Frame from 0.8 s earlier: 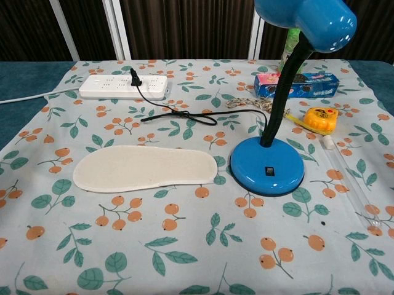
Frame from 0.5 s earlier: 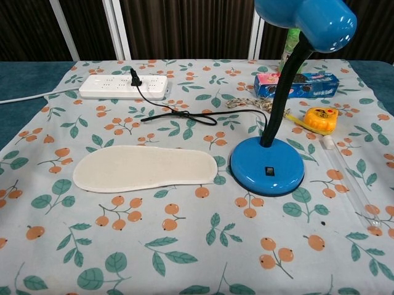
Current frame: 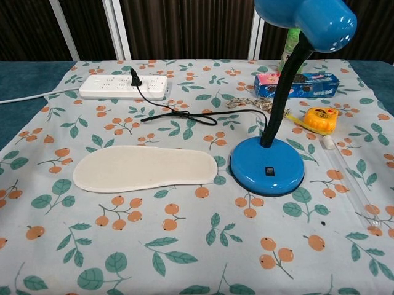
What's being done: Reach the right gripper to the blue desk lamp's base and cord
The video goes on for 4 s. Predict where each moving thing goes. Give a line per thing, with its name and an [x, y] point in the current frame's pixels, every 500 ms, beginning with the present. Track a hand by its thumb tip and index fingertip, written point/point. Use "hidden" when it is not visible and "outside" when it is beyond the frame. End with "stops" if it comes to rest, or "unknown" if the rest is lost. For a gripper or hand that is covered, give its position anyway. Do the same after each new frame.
right robot hand: outside outside [393, 170]/[356, 130] [339, 191]/[302, 150] [312, 200]/[277, 160] [302, 205]/[270, 170] [301, 207]/[269, 174] stops

